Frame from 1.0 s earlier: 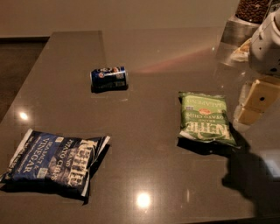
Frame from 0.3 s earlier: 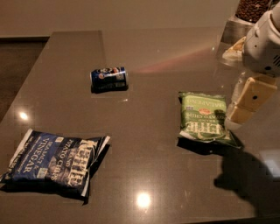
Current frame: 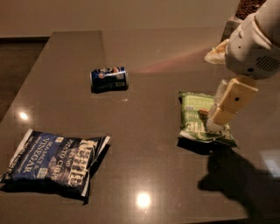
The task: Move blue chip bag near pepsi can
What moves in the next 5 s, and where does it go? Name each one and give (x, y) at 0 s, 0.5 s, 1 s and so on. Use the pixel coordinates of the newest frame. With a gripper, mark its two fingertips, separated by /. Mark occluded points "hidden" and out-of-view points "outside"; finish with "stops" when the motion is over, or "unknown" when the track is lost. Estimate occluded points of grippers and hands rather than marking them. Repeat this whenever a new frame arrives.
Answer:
blue chip bag: (54, 162) (54, 162) (54, 162) (54, 162) (54, 162) (54, 160) (53, 157) (57, 149) (70, 129) (91, 111) (100, 103)
blue pepsi can: (109, 78) (109, 78) (109, 78) hidden hidden hidden hidden hidden (109, 78) (111, 77) (115, 73)
robot gripper: (212, 129)/(205, 59) (172, 142)/(167, 69) (131, 160)/(129, 85) (99, 171)/(102, 101) (66, 181)/(76, 118) (71, 177)/(79, 129) (76, 174)/(82, 140) (84, 161)/(88, 141) (99, 130)/(101, 123) (115, 113)/(117, 106) (123, 105)/(125, 98)

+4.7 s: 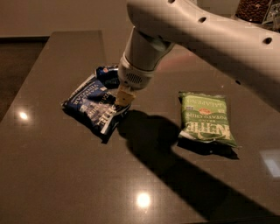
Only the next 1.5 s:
blue chip bag: (97, 105) (102, 102) stops
blue pepsi can: (113, 76) (116, 71) (116, 68) (115, 67)
robot gripper: (120, 107)/(122, 101) (125, 103)/(127, 97) (125, 108)/(129, 90) (123, 114)/(129, 83)

